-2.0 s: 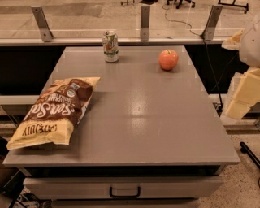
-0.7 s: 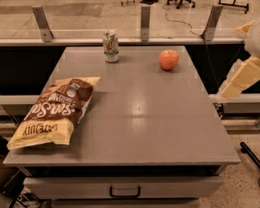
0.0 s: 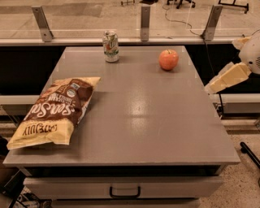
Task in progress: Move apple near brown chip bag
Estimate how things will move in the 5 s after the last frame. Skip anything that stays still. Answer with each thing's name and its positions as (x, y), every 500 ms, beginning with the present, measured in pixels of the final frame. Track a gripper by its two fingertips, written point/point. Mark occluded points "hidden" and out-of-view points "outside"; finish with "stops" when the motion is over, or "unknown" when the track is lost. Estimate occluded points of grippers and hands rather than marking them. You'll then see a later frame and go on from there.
robot gripper: (207, 89)/(234, 43) (202, 81)/(233, 44) (197, 73)/(228, 42) (187, 68)/(216, 41) (177, 67)/(204, 41) (173, 66)/(199, 41) (165, 64)/(188, 41) (161, 64)/(182, 43) (161, 65)/(179, 47) (161, 66)/(176, 51) (160, 65)/(171, 52)

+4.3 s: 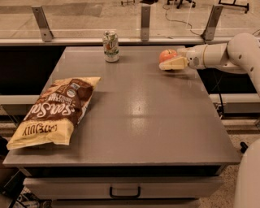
red apple: (168, 60) (167, 59) (167, 58) (166, 58) (169, 55) (171, 53) (170, 56) (162, 64) (152, 73) (143, 81) (138, 87)
robot gripper: (161, 66)/(178, 50) (161, 65)/(173, 52) (160, 65)/(168, 53) (159, 64)/(164, 54) (162, 61)/(167, 51) (165, 60)/(170, 49) (163, 65)/(169, 52) (155, 74)/(160, 59) (145, 84)/(151, 67) (137, 92)/(142, 76) (132, 98)/(137, 82)

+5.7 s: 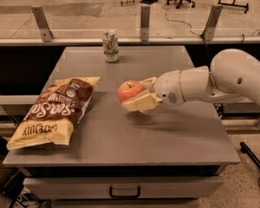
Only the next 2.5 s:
red apple: (131, 93) (126, 100) (121, 108) (118, 109) (116, 109) (115, 109)
robot gripper: (124, 106)/(130, 88) (119, 112)/(125, 94) (114, 120)/(120, 101) (112, 122)/(117, 102) (110, 122)/(116, 103) (109, 123)/(115, 103)

